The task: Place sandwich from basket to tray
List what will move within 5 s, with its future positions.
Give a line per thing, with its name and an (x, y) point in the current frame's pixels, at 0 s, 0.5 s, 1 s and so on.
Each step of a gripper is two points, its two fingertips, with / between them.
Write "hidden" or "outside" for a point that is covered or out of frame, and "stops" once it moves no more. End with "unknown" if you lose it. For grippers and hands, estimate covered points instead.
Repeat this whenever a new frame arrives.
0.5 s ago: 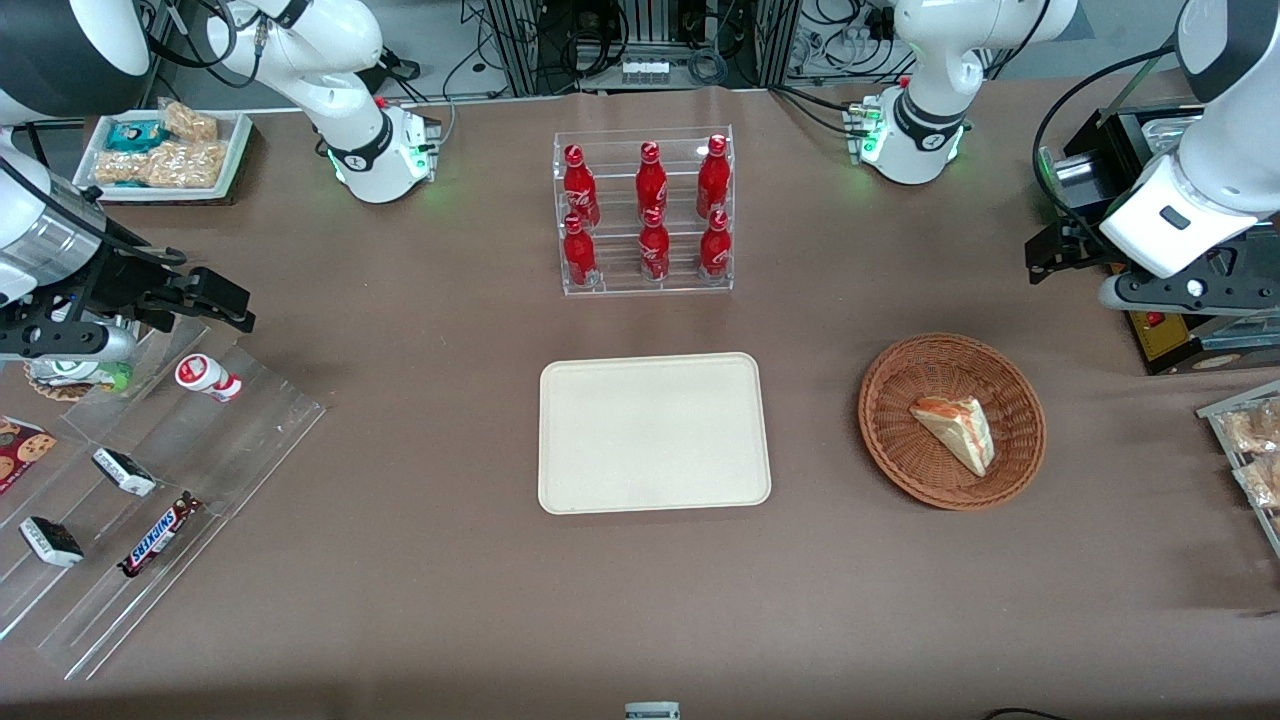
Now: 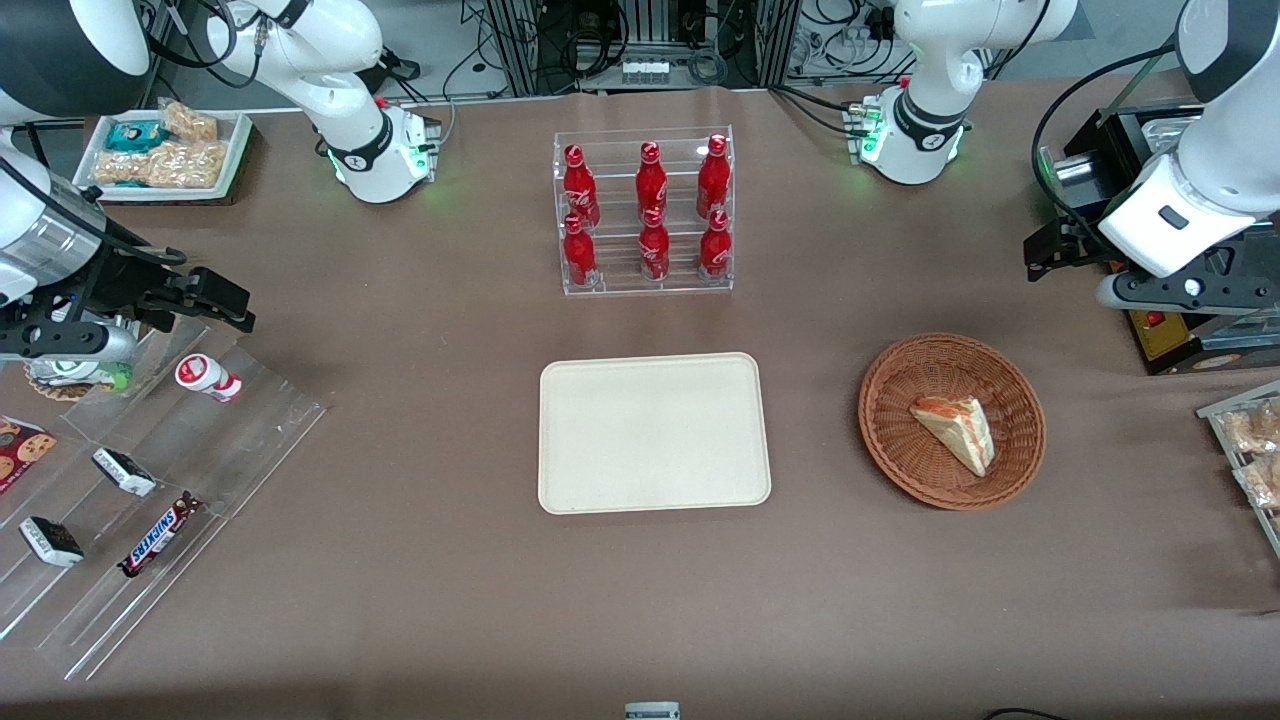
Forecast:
triangular sandwich: (958, 430) (958, 430) (958, 430) (958, 430) (958, 430) (958, 430) (873, 427) (727, 437) (657, 433) stops
right gripper: (1032, 278)/(1028, 254) (1002, 317)/(1002, 295) (972, 355)/(977, 335) (949, 390)/(958, 372) (957, 410)/(967, 392) (964, 429)/(976, 411) (868, 426)/(884, 410) (713, 436)/(741, 434) (642, 422)/(672, 422) (651, 422)/(690, 418) (767, 408)/(792, 397)

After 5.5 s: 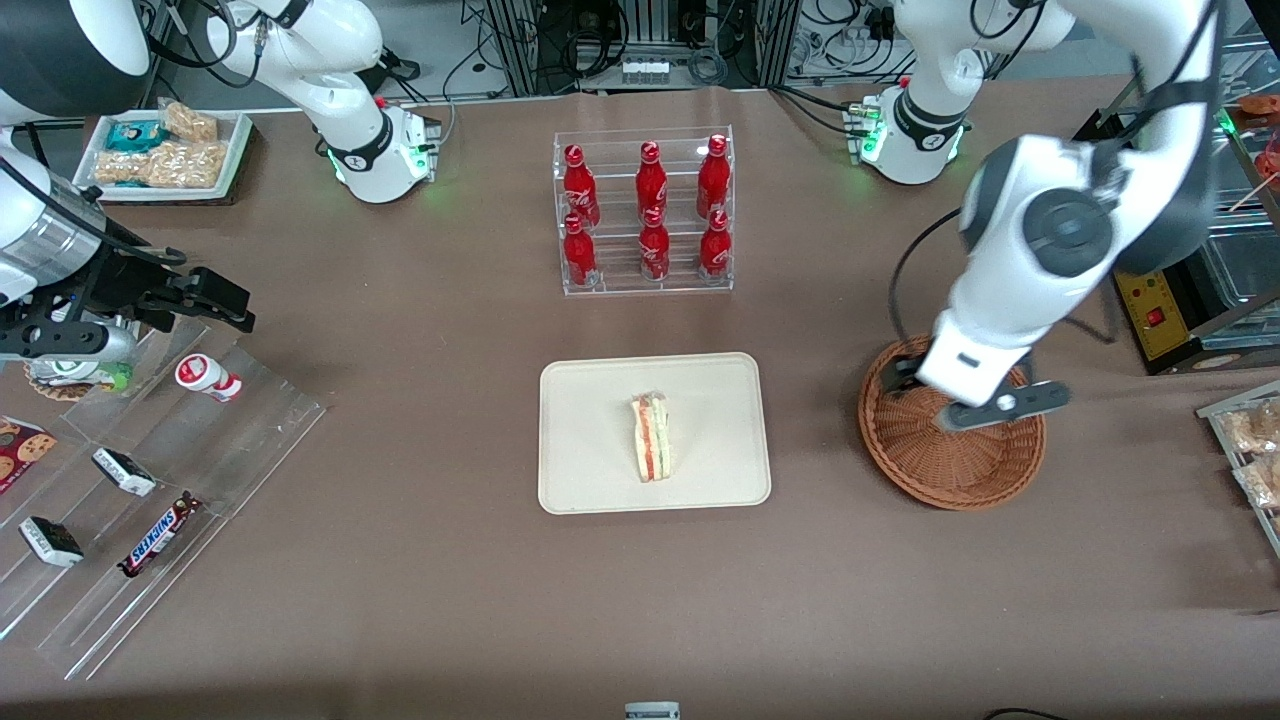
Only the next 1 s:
right gripper: (890, 394)/(900, 374) (975, 351)/(979, 327) (1056, 310)/(1054, 282)

